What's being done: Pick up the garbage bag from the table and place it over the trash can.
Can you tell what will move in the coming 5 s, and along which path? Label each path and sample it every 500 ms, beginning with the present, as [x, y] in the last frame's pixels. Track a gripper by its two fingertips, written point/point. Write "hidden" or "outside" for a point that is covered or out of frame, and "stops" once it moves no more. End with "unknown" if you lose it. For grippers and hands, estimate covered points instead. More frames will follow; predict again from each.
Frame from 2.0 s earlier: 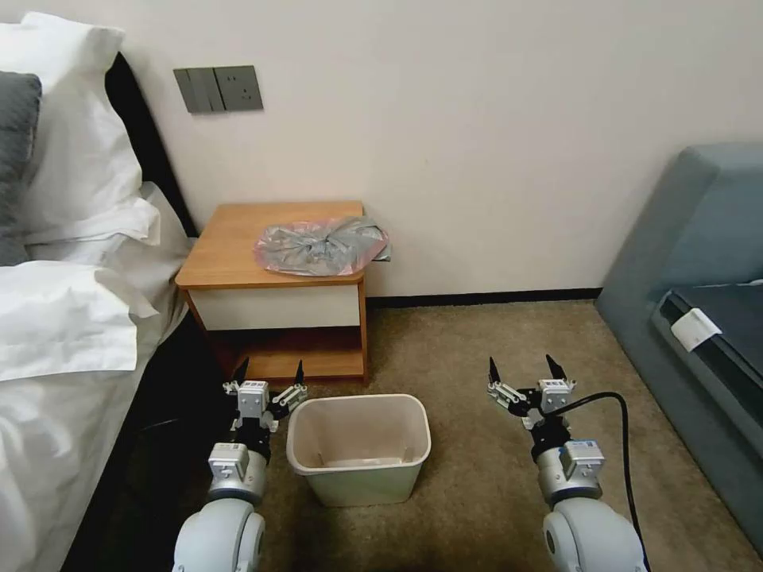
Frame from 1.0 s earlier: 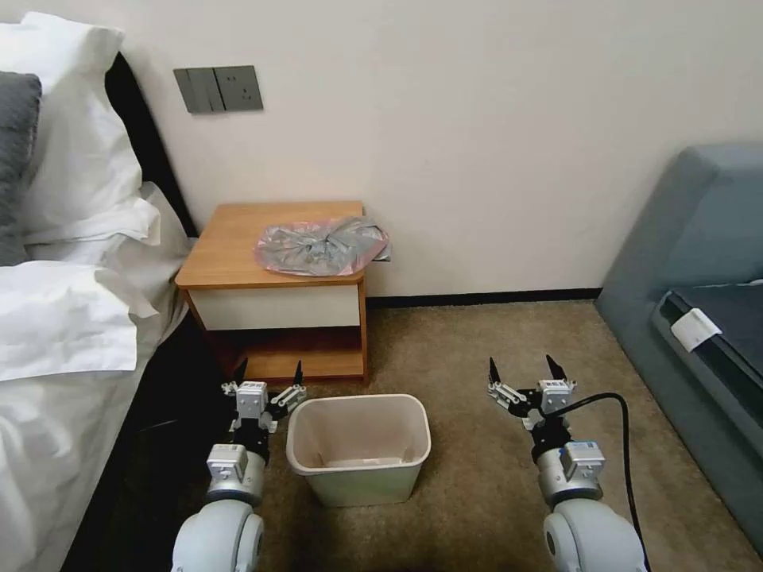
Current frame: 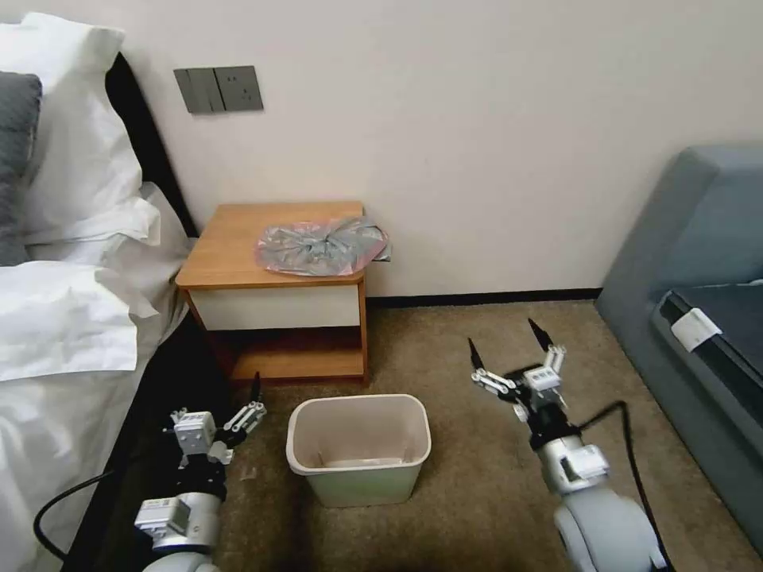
gray and pink garbage bag: [322, 247] [322, 247] [322, 247] [322, 247] [322, 247] [321, 248] [316, 247] [309, 262] [305, 300] [305, 341] [306, 381]
robot's left gripper: [199, 379]/[256, 373] [206, 389]/[263, 383] [209, 391]/[265, 384] [207, 396]/[261, 387] [205, 397]/[260, 388] [202, 397]/[257, 387] [202, 396]/[258, 386] [198, 396]/[254, 385] [180, 384]/[239, 372] stops
robot's right gripper: [533, 325]/[474, 343] [495, 263]/[458, 301] [433, 247]/[415, 286] [405, 239]/[394, 276] [390, 240]/[382, 271] [391, 252]/[388, 262] [382, 253]/[382, 254] [381, 256]/[381, 256] [382, 305]/[382, 305] [376, 364]/[376, 364] [373, 397]/[373, 398]

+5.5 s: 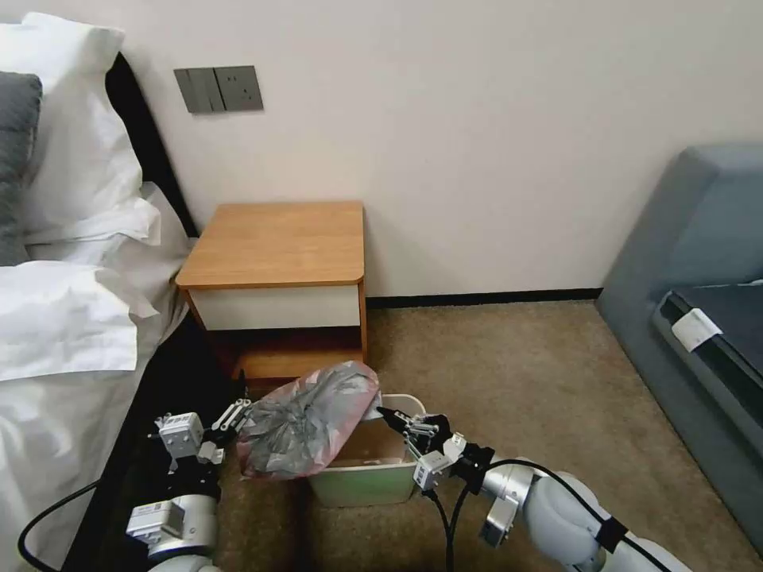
gray and pink garbage bag: [306, 422] [312, 429] [325, 429] [325, 429] [327, 429] [334, 428] [337, 428] [337, 425] [332, 431] [322, 413] [311, 389]
pale green trash can: [359, 449] [359, 449] [359, 449] [359, 449] [359, 449] [359, 449] [359, 449] [359, 449] [359, 450] [354, 426] [348, 395]
robot's left gripper: [183, 383]/[242, 371] [190, 384]/[248, 373] [195, 380]/[252, 370] [247, 404]/[301, 400] [259, 431]/[309, 421] [274, 431]/[318, 419] [274, 431]/[315, 419] [280, 433]/[319, 422] [295, 434]/[310, 430] [283, 415]/[287, 414] [269, 369]/[274, 368]
robot's right gripper: [381, 411]/[381, 411] [402, 406]/[398, 426] [456, 356]/[442, 403] [460, 335]/[431, 383] [460, 339]/[430, 386] [459, 339]/[428, 387] [458, 341]/[426, 388] [458, 340]/[426, 388] [457, 338]/[424, 386] [455, 328]/[418, 377] [422, 305]/[374, 361]

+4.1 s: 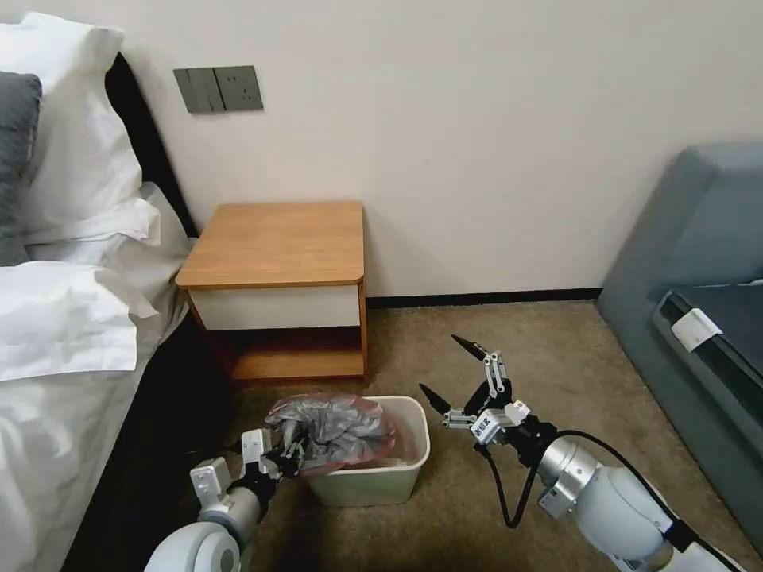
gray and pink garbage bag: [330, 433] [320, 408] [309, 384] [308, 385] [305, 385] [304, 384] [314, 383] [336, 380] [324, 370] [300, 359] [284, 347]
pale green trash can: [359, 450] [353, 419] [347, 389] [348, 392] [348, 392] [348, 392] [354, 396] [367, 406] [354, 398] [334, 387] [324, 371]
robot's left gripper: [295, 433]/[305, 430] [275, 405]/[280, 404] [272, 363]/[277, 363] [274, 365]/[279, 365] [273, 365]/[279, 365] [272, 365]/[277, 365] [276, 364]/[282, 364] [295, 362]/[301, 363] [285, 358]/[291, 359] [256, 359]/[261, 359] [242, 351]/[248, 350]
robot's right gripper: [456, 338]/[423, 386] [454, 325]/[411, 374] [408, 291]/[364, 350] [359, 313]/[332, 378] [337, 330]/[324, 367] [331, 356]/[330, 359] [333, 341]/[333, 341] [347, 309]/[347, 310] [370, 297]/[370, 298] [395, 281]/[378, 297] [379, 365]/[332, 377]

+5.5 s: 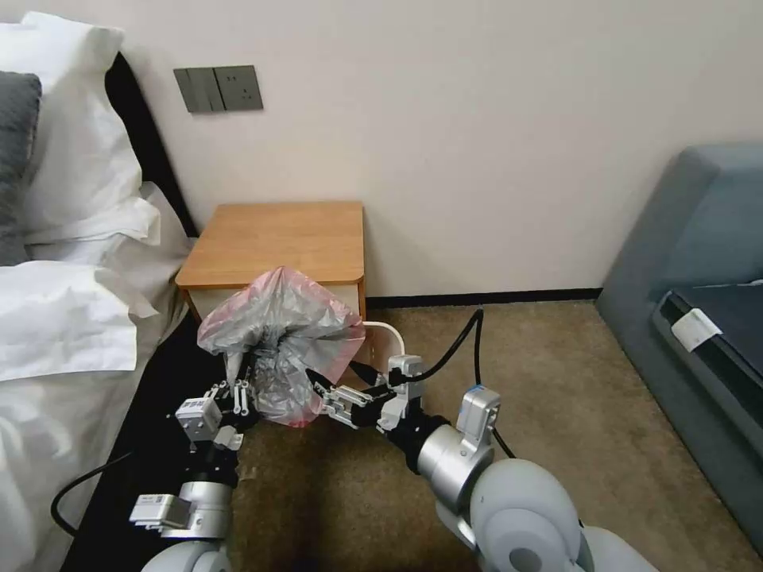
gray and pink garbage bag: [281, 344] [281, 344] [277, 342] [274, 338] [274, 336] [274, 333] [271, 331] [270, 330] [274, 332] [278, 333] [282, 339]
pale green trash can: [323, 368] [323, 368] [316, 363] [311, 357] [311, 353] [311, 350] [309, 348] [308, 347] [312, 349] stops
robot's left gripper: [241, 349]/[247, 348] [240, 349]/[246, 348] [237, 347]/[243, 347] [227, 340]/[233, 339] [225, 337]/[231, 336] [227, 338]/[232, 337] [226, 337]/[231, 336] [223, 335]/[229, 334] [225, 334]/[230, 333] stops
robot's right gripper: [350, 364]/[310, 372] [333, 359]/[321, 362] [332, 356]/[331, 356] [340, 385]/[340, 385] [331, 392]/[322, 394] [336, 374]/[302, 383] [336, 376]/[303, 383] [345, 376]/[313, 383] [340, 370]/[307, 377] [319, 362]/[307, 365] [316, 363]/[315, 364]

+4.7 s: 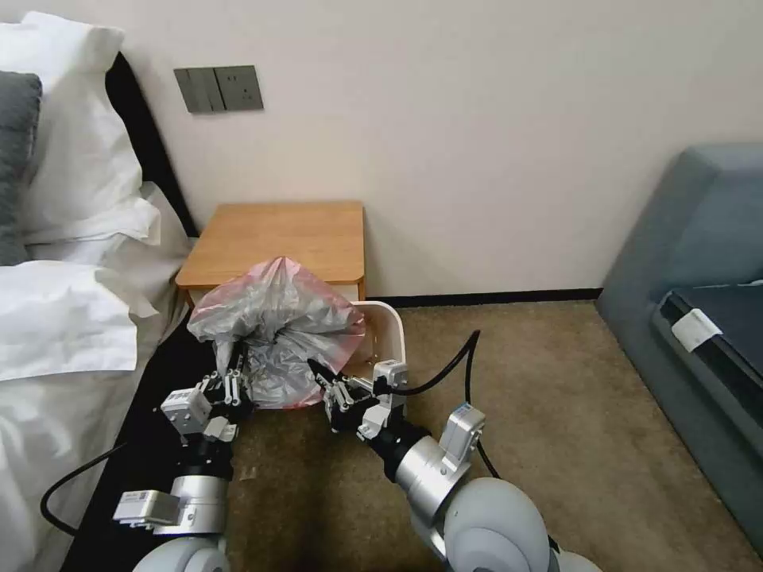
gray and pink garbage bag: [279, 333] [284, 343] [290, 347] [286, 344] [281, 340] [282, 340] [289, 345] [294, 347] [296, 347] stops
robot's right gripper: [314, 362]/[312, 363] [323, 377]/[323, 377] [337, 390]/[337, 390] [334, 391]/[333, 391] [334, 389]/[314, 402] [393, 335]/[339, 368] [377, 309]/[329, 345] [375, 316]/[332, 348] [362, 325]/[340, 342] [351, 331]/[351, 331] [356, 322]/[356, 322]

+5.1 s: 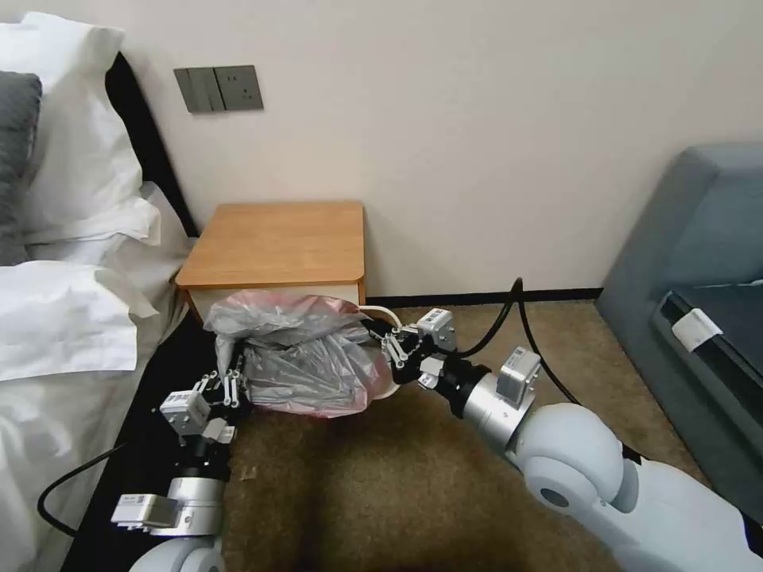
gray and pink garbage bag: [300, 352] [308, 347] [317, 340] [316, 339] stops
pale green trash can: [314, 354] [314, 353] [311, 350] [309, 345] [306, 340] stops
robot's left gripper: [232, 337]/[238, 336] [231, 339]/[237, 338] [228, 333]/[234, 333] [225, 328]/[231, 327] [221, 332]/[225, 330] [209, 339]/[213, 336] [210, 342]/[214, 340] [218, 345]/[222, 343] [220, 345]/[225, 343] [224, 346]/[228, 343] [228, 345]/[232, 342]
robot's right gripper: [362, 318]/[361, 318] [384, 296]/[384, 296] [420, 289]/[419, 289] [421, 318]/[421, 318] [427, 324]/[427, 324] [443, 322]/[443, 322] [433, 331]/[414, 357] [423, 314]/[394, 359] [408, 318]/[393, 342] [394, 338]/[394, 338] [392, 350]/[391, 350]

